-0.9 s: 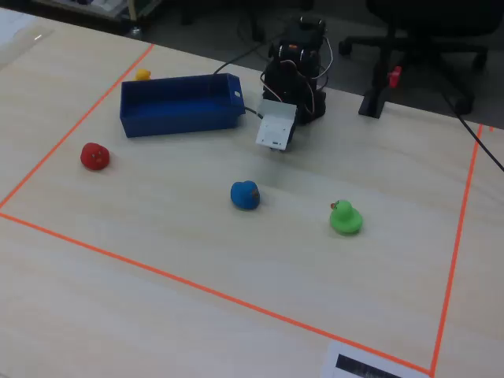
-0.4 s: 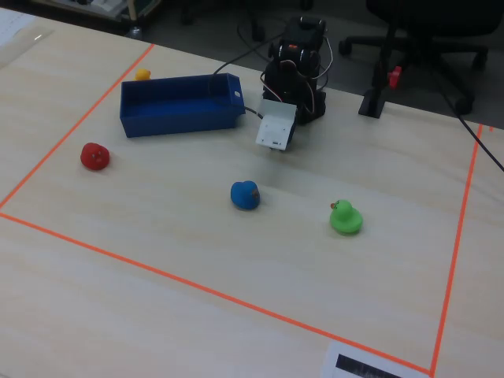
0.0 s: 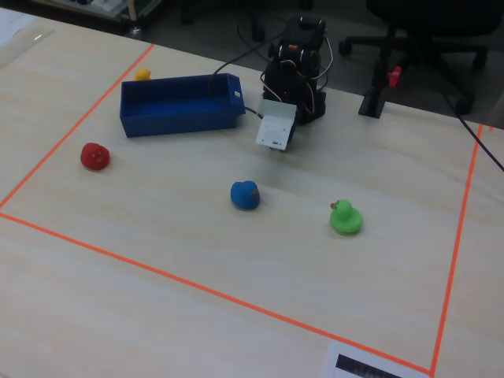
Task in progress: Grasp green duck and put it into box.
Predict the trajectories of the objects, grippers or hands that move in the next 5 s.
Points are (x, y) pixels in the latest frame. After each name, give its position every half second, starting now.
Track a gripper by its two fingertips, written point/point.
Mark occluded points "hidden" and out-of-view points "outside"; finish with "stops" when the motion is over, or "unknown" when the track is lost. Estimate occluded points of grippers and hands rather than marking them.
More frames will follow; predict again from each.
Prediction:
gripper: (275, 150)/(278, 151) (275, 150)/(278, 151) (275, 150)/(278, 151) (274, 150)/(274, 150) (282, 153)/(290, 154) (335, 169)/(373, 162) (333, 203)/(379, 196) (326, 216)/(370, 211) (327, 221)/(369, 215) (327, 232)/(366, 228) (323, 231)/(346, 228)

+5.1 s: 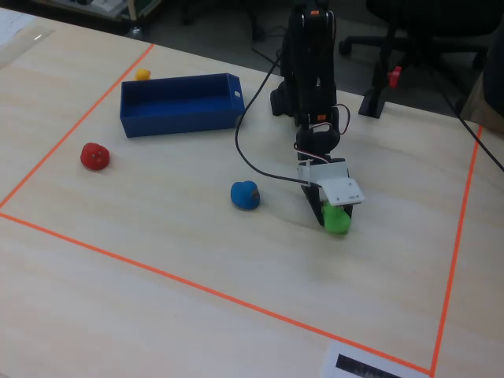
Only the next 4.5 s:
green rubber duck: (336, 217) (253, 164) (143, 86) (151, 53) (154, 82) (155, 95) (156, 109) stops
gripper: (323, 230)/(341, 228) (265, 189)/(272, 190) (129, 82)/(130, 85) (153, 60)/(153, 64) (153, 88)/(153, 92) (152, 104)/(154, 113) (138, 79)/(140, 94) (220, 101)/(220, 101) (273, 153)/(273, 153) (276, 151)/(276, 151)

